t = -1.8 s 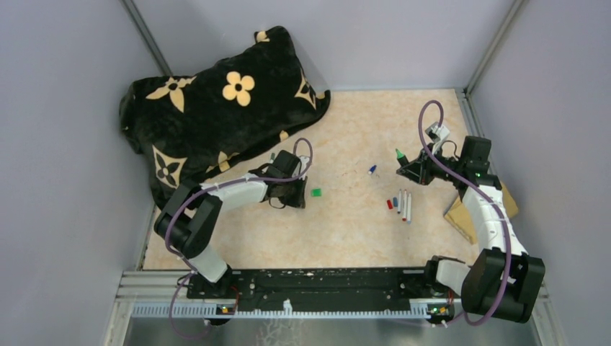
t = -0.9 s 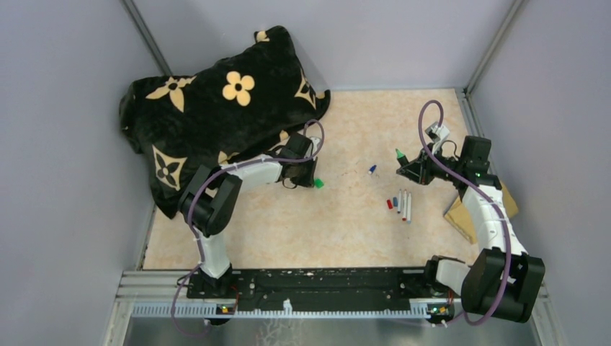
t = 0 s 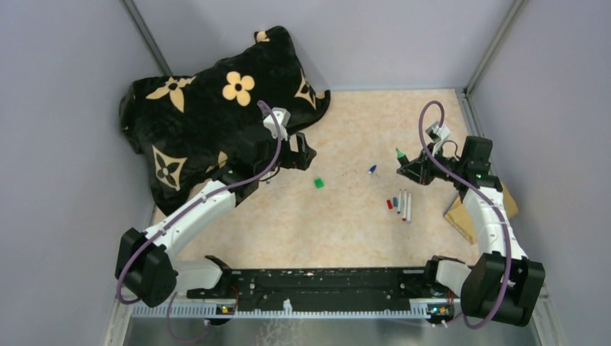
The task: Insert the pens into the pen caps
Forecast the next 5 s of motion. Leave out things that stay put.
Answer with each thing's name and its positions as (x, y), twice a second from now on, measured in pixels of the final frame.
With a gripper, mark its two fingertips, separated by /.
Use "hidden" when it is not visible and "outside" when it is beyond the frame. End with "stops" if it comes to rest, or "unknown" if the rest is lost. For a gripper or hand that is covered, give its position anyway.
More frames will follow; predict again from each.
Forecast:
green highlighter cap: (319, 183) (319, 183) (319, 183) (319, 183) (317, 183) (315, 184) (315, 183) (322, 177) (331, 169) (346, 160) (351, 156)
black highlighter with green tip: (403, 161) (403, 160) (404, 160) (404, 160) (404, 160) (404, 160) (405, 160) (403, 161) (399, 163) (375, 175) (366, 178)
robot's left gripper: (290, 146)/(314, 152) (306, 174)/(327, 171) (312, 180)/(335, 173) (307, 185)/(326, 181) (310, 185)/(321, 182) (310, 184)/(322, 182) (309, 181)/(318, 180) (311, 182)/(317, 181) (331, 164)/(336, 162) (346, 155)/(350, 153) (351, 151)/(356, 149)
robot's right gripper: (399, 169)/(399, 169) (399, 169)/(400, 168) (399, 169)/(400, 168) (399, 169)/(400, 168) (399, 169)/(400, 168) (399, 168)/(400, 168) (399, 168)/(400, 168) (399, 168)/(400, 168) (393, 172)/(394, 171) (366, 187)/(366, 186) (360, 187)/(361, 186)

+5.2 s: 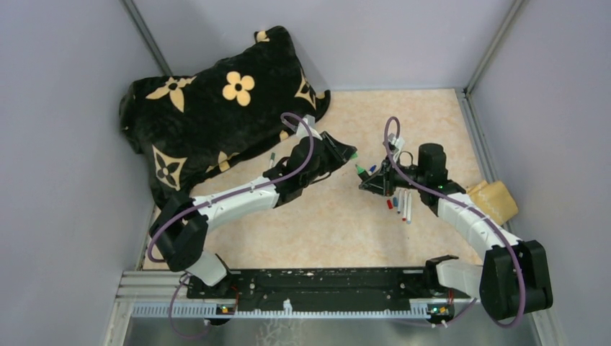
green highlighter cap: (352, 155) (356, 158) (359, 161) hidden hidden hidden hidden (360, 170) (361, 175) stops
robot's left gripper: (350, 151)/(355, 148) (351, 154)/(356, 152) (356, 156)/(361, 154) (359, 159)/(365, 156) (360, 163)/(367, 161) (360, 167)/(372, 163) (352, 175)/(375, 175) (342, 156)/(360, 172) (350, 165)/(358, 179) (359, 174)/(362, 180) (359, 174)/(362, 179)

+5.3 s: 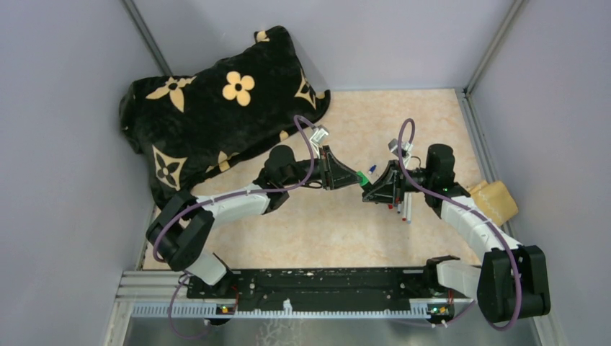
green highlighter cap: (362, 178) (366, 175) (371, 171) (374, 171) (373, 177) (370, 184) (372, 190) (378, 213) (388, 248) (395, 247) (395, 247)
black highlighter with green tip: (368, 186) (371, 184) (376, 181) (378, 181) (377, 188) (375, 197) (378, 202) (376, 195) (370, 176) (366, 188) (361, 198)
robot's left gripper: (361, 176)/(362, 178) (367, 175)/(368, 175) (373, 174)/(373, 174) (377, 171)/(377, 172) (375, 181)/(375, 181) (370, 192)/(370, 193) (370, 194)/(370, 195) (354, 257)/(354, 257) (344, 237)/(344, 237) (338, 213)/(342, 218) (326, 204)/(335, 213)
robot's right gripper: (363, 197)/(362, 196) (366, 193)/(366, 192) (370, 190)/(369, 189) (369, 187)/(368, 186) (366, 195)/(366, 194) (366, 206)/(367, 205) (366, 208)/(366, 207) (371, 187)/(371, 186) (369, 175)/(369, 173) (368, 193)/(369, 192) (364, 208)/(365, 207)

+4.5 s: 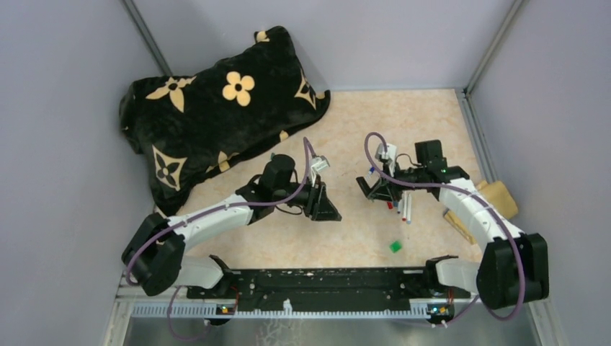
green highlighter cap: (395, 247) (395, 247) (395, 247) (395, 247) (395, 247) (395, 247) (384, 233) (347, 195) hidden (333, 181) (333, 181)
black highlighter with green tip: (366, 189) (361, 199) (352, 204) stops
robot's left gripper: (337, 211)/(341, 218) (325, 203)/(334, 213) (321, 202)/(330, 212) (320, 198)/(329, 209) (311, 189)/(324, 202) (304, 186)/(318, 197) (302, 185)/(317, 197) (294, 181)/(311, 191) stops
robot's right gripper: (367, 196)/(368, 194) (364, 208)/(364, 207) (360, 209)/(364, 206) (371, 205)/(374, 193) (398, 250)/(389, 232) (397, 254)/(390, 242) (392, 249)/(390, 244) (345, 196)/(347, 192) (328, 186)/(332, 184) (329, 183)/(338, 178) (333, 181)/(341, 167)

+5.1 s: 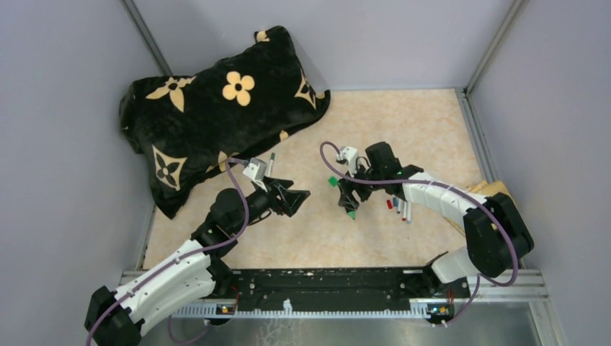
black highlighter with green tip: (348, 205) (349, 205) (349, 205) (350, 205) (353, 203) (355, 194) (356, 182) (353, 182) (348, 185) (348, 200) (348, 208)
robot's left gripper: (292, 181)/(309, 191) (293, 183)/(309, 193) (294, 186)/(309, 195) (296, 188)/(311, 196) (301, 191)/(314, 200) (321, 202)/(332, 207) (349, 192)/(360, 195) (359, 184)/(363, 185) (354, 188)/(355, 189) (348, 209)/(349, 212) (347, 217)/(347, 220)
robot's right gripper: (339, 203)/(348, 190) (339, 204)/(350, 196) (344, 204)/(351, 198) (344, 207)/(352, 201) (347, 206)/(351, 203) (353, 182)/(357, 181) (353, 177)/(356, 176) (353, 176)/(356, 176) (356, 183)/(363, 176) (363, 211)/(357, 188) (356, 214)/(352, 203)

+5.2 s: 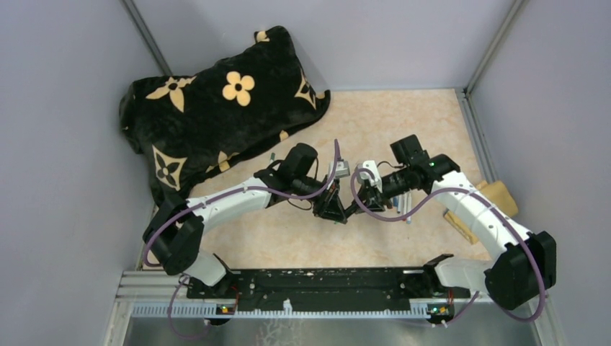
black highlighter with green tip: (348, 212) (351, 206) (354, 175) (354, 169) (354, 170) (355, 179) (355, 187) stops
robot's left gripper: (347, 218)/(347, 221) (332, 189)/(340, 210) (322, 183)/(331, 194) (344, 165)/(347, 172) (349, 167)/(349, 167) (354, 174)/(355, 175) (351, 183)/(351, 185) stops
robot's right gripper: (354, 212)/(352, 207) (359, 202)/(359, 202) (363, 172)/(363, 172) (362, 170)/(362, 170) (362, 171)/(362, 171) (355, 203)/(352, 185) (352, 220)/(347, 205) (349, 210)/(347, 201) (349, 206)/(348, 200) stops

